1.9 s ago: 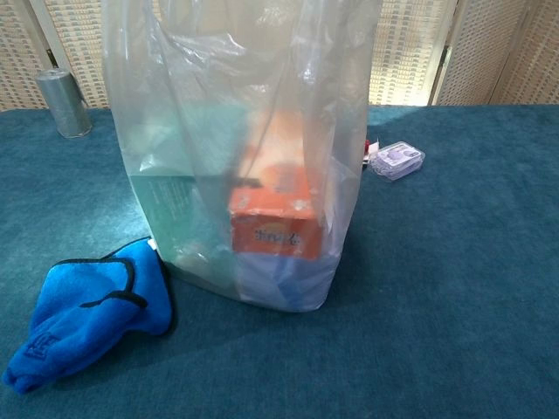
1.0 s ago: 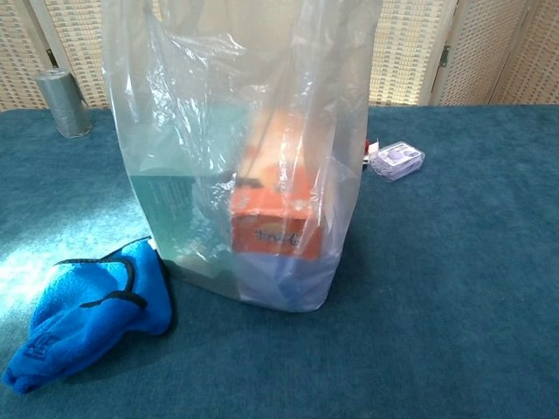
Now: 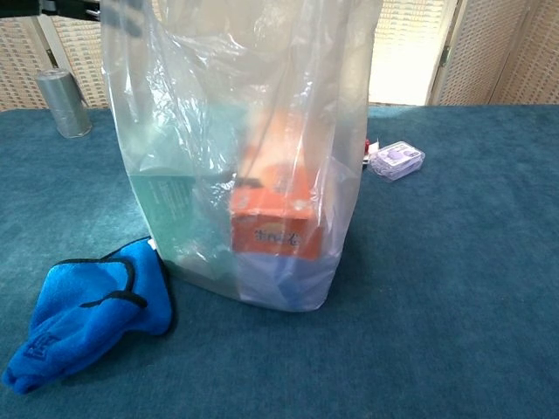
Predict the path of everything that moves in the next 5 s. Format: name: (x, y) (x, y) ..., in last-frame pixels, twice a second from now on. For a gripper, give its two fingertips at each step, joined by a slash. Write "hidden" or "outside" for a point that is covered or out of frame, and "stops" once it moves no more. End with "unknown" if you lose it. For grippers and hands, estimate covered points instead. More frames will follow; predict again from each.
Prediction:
left gripper: (141, 33)/(142, 6) (187, 25)/(185, 14) (231, 18)/(231, 10) outside outside outside outside outside outside outside outside

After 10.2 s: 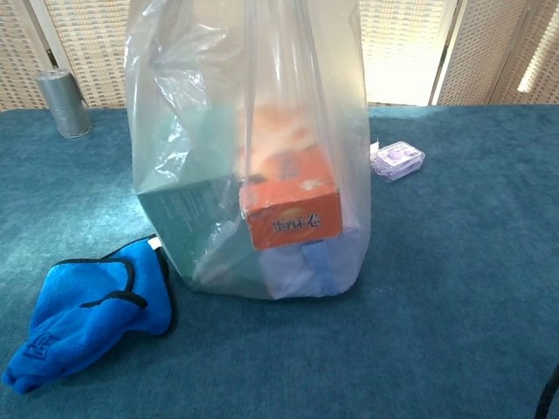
translucent plastic bag of groceries: (250, 145) (254, 151) (259, 161) (258, 164) (251, 164) (249, 165) (252, 167) (252, 170) (252, 172) (251, 173) (247, 173)

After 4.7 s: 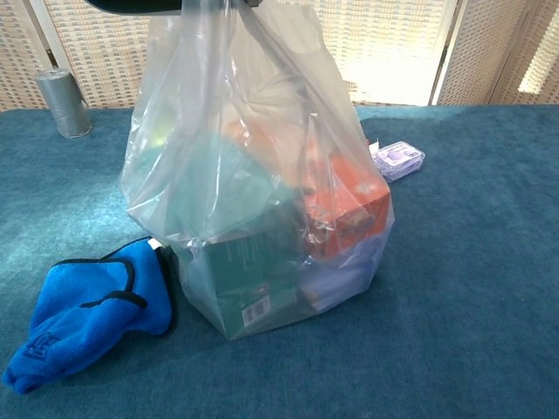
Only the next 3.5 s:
translucent plastic bag of groceries: (250, 174) (245, 172) (242, 170) (238, 167) (218, 161) (200, 146) (191, 124) (183, 116)

